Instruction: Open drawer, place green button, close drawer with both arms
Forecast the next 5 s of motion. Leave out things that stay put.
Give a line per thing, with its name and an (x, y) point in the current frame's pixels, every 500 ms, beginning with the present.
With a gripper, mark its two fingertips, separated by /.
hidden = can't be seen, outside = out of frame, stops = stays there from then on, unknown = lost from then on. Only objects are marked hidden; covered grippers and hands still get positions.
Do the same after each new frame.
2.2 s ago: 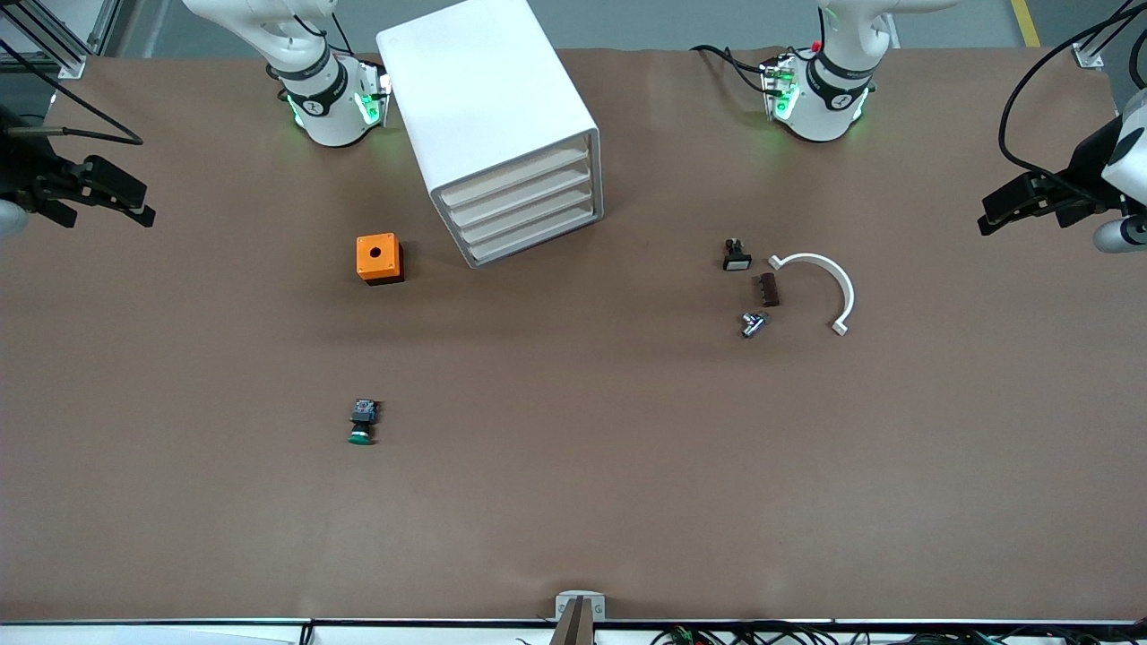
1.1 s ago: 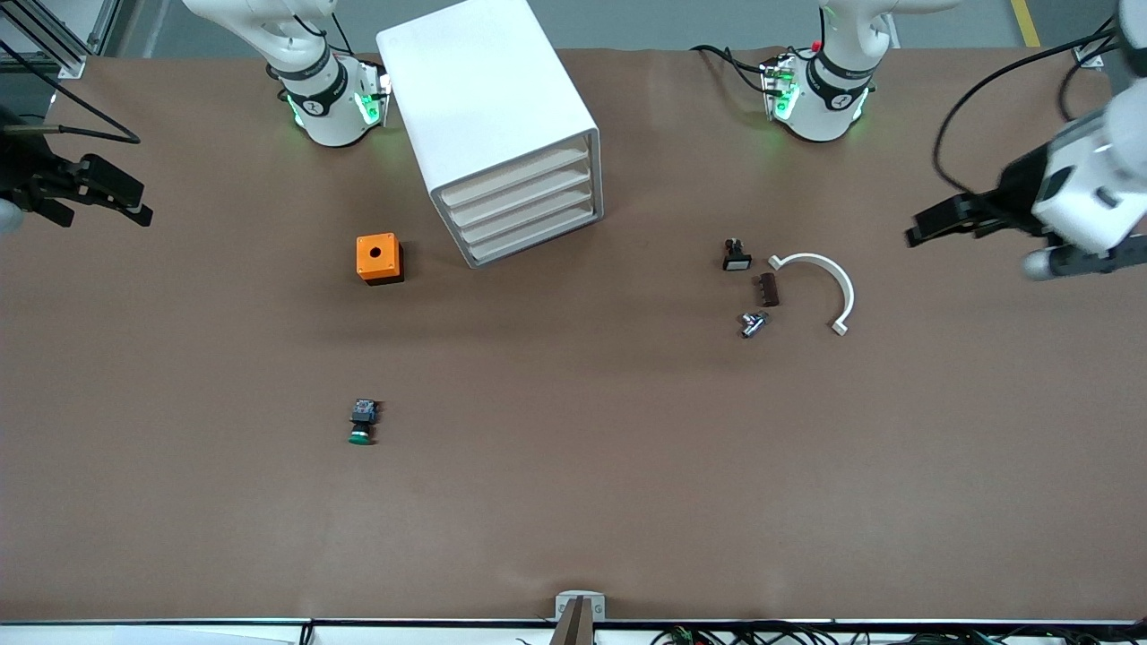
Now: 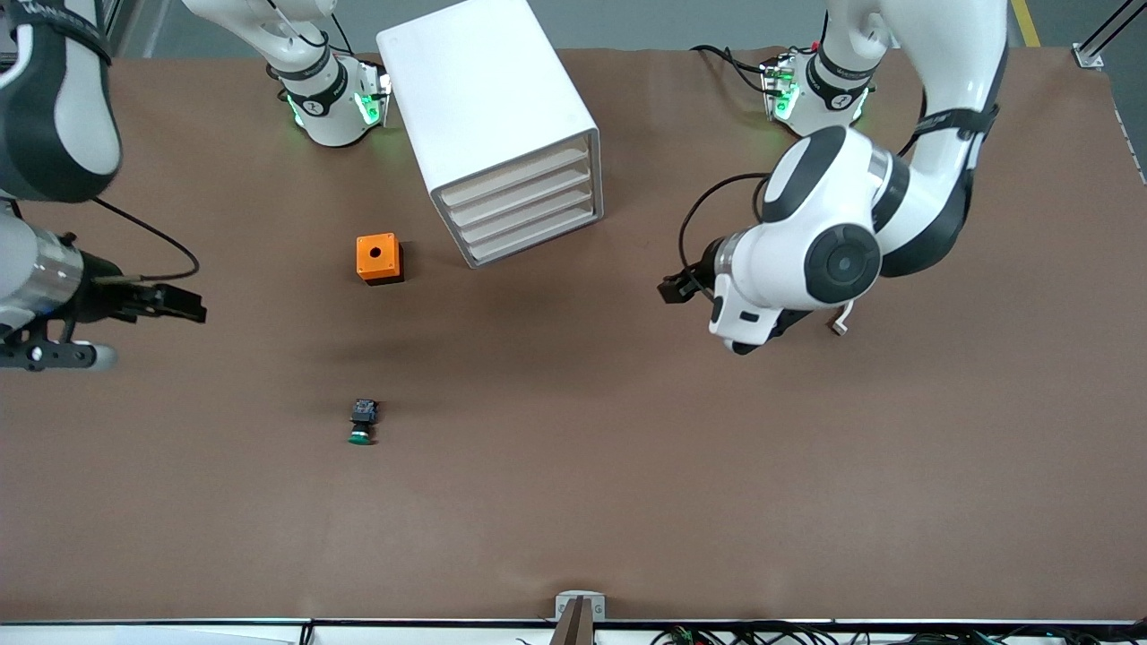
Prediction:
green push button: (364, 421) (364, 421) (364, 421) (364, 421) (364, 421) (364, 421) (364, 421) (363, 420) (362, 419) (359, 404) (372, 383)
robot's left gripper: (668, 283)/(716, 252) (614, 300)/(648, 256) (594, 302)/(615, 253) (583, 290)/(595, 245) (572, 277)/(580, 235) (567, 271)/(575, 229) (571, 271)/(575, 231) (574, 261)/(574, 228) (559, 231)/(559, 210) (553, 208)/(553, 192) (553, 197)/(552, 191)
robot's right gripper: (140, 317)/(203, 317) (236, 375)/(292, 378) (303, 405)/(354, 410) (317, 413)/(365, 418) (335, 407)/(381, 415) (335, 407)/(381, 416) (339, 410)/(382, 419) (351, 411)/(376, 417) (353, 409)/(372, 413) (353, 388)/(372, 396) (372, 367)/(391, 377)

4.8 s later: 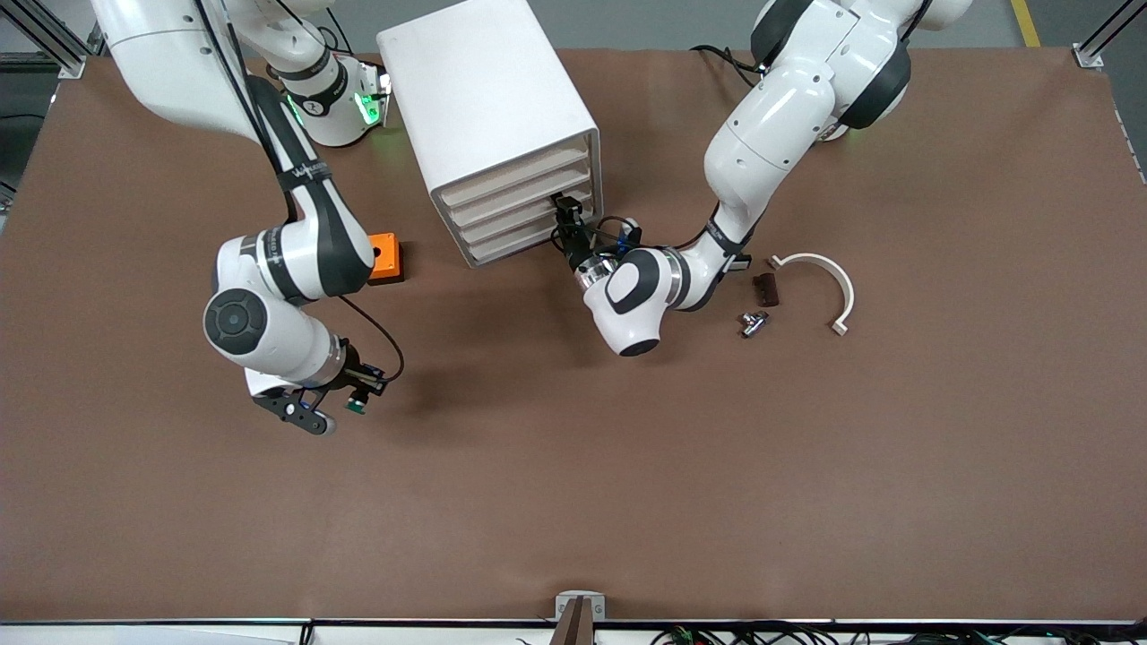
green push button: (364, 391) (383, 373) (426, 345) (470, 317) (508, 287) (539, 263) (553, 254) (560, 246) stops
white drawer: (511, 190) (511, 190) (520, 207) (529, 224) (534, 233) stops
robot's left gripper: (553, 199)/(553, 191) (553, 197)/(553, 193) (567, 223)/(567, 219) (585, 253)/(585, 248) (590, 276)/(591, 256) (574, 317)/(591, 275) (579, 340)/(604, 294) (587, 358)/(619, 319) (588, 360)/(626, 329) stops
robot's right gripper: (360, 376)/(379, 386) (383, 358)/(401, 369) (408, 339)/(425, 352) (463, 308)/(478, 323) (513, 271)/(526, 287) (540, 249)/(551, 266) (553, 239)/(563, 256) (561, 234)/(571, 250) (564, 230)/(574, 247) (548, 217)/(574, 254) (477, 255)/(518, 290)

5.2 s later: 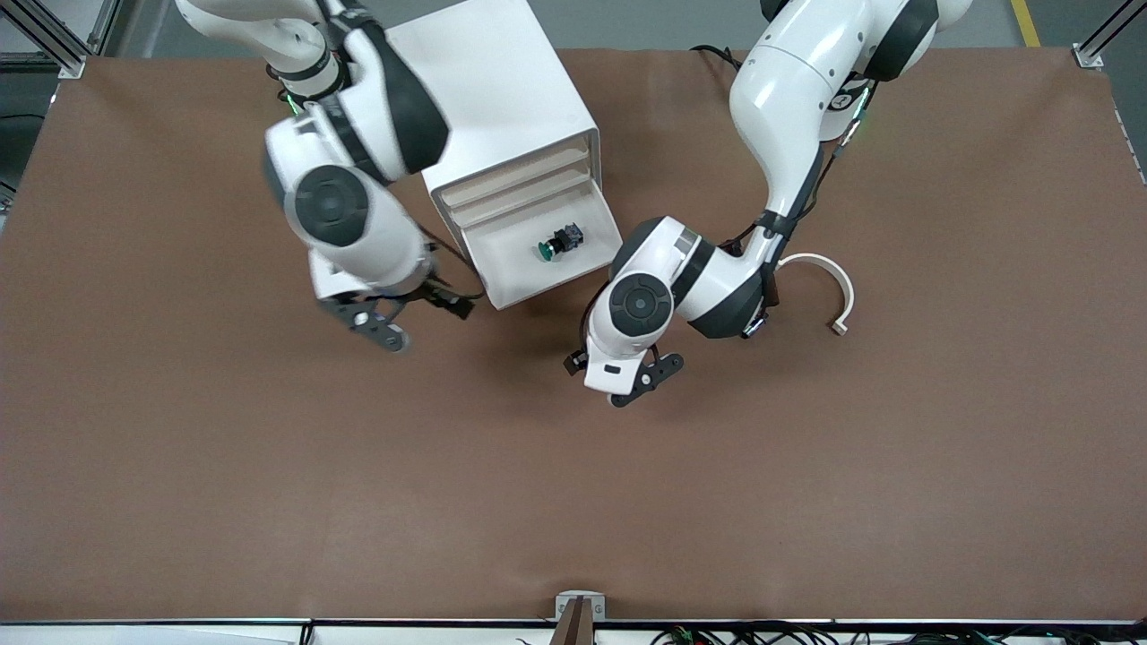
white drawer: (534, 233) (534, 233) (532, 229) (520, 209) (511, 191) stops
robot's left gripper: (580, 362)/(622, 335) (554, 331)/(595, 307) (539, 299)/(580, 278) (524, 278)/(566, 260) (510, 257)/(551, 238) (502, 244)/(542, 223) (503, 244)/(541, 221) (507, 259)/(546, 236) (561, 268)/(609, 241) (721, 231)/(779, 209) (882, 214)/(942, 203)
robot's right gripper: (409, 277)/(458, 306) (240, 295)/(300, 308) (134, 300)/(197, 301) (110, 299)/(180, 303) (137, 290)/(205, 306) (116, 292)/(184, 302) (89, 296)/(159, 300) (78, 273)/(147, 280) (79, 269)/(149, 275) (77, 257)/(146, 261) (85, 250)/(153, 255)

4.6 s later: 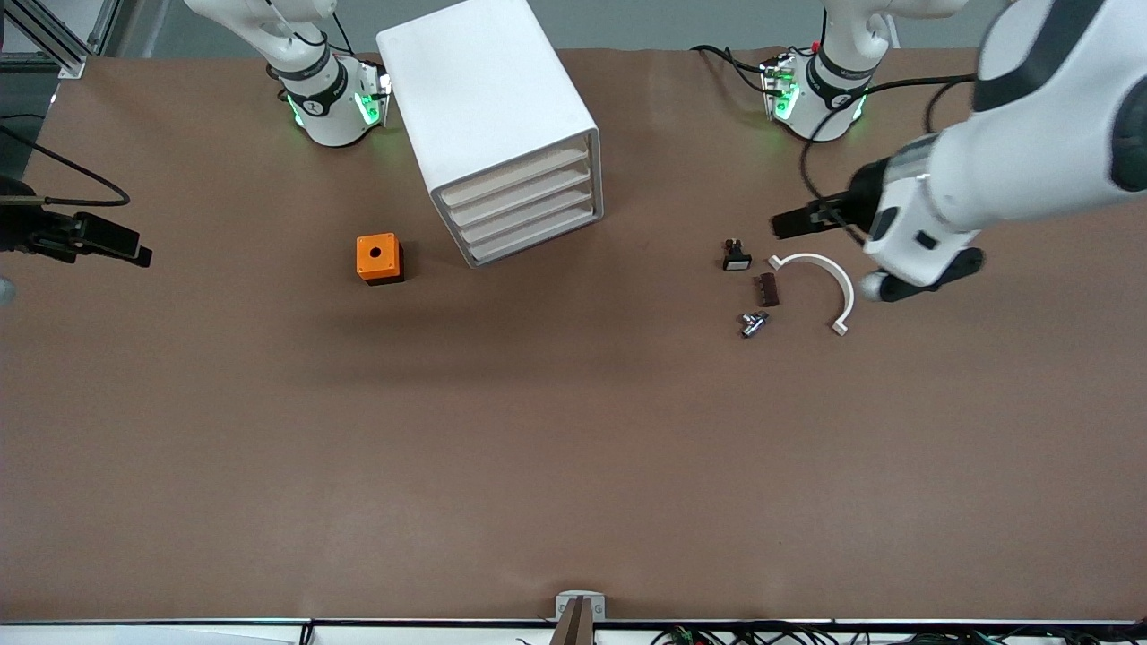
robot's left gripper: (775, 227)/(834, 209) (920, 203)/(979, 195) (928, 206)/(989, 197) (935, 194)/(1001, 186) (968, 226)/(1039, 217) (981, 254)/(1051, 249) stops
robot's right gripper: (79, 256)/(148, 259) (88, 244)/(156, 251) (91, 236)/(158, 243) (88, 222)/(155, 232) (105, 224)/(171, 236) (102, 229)/(167, 242) (97, 231)/(162, 243) (98, 231)/(163, 243) (100, 229)/(165, 242) (100, 225)/(165, 237) (88, 228)/(158, 235)

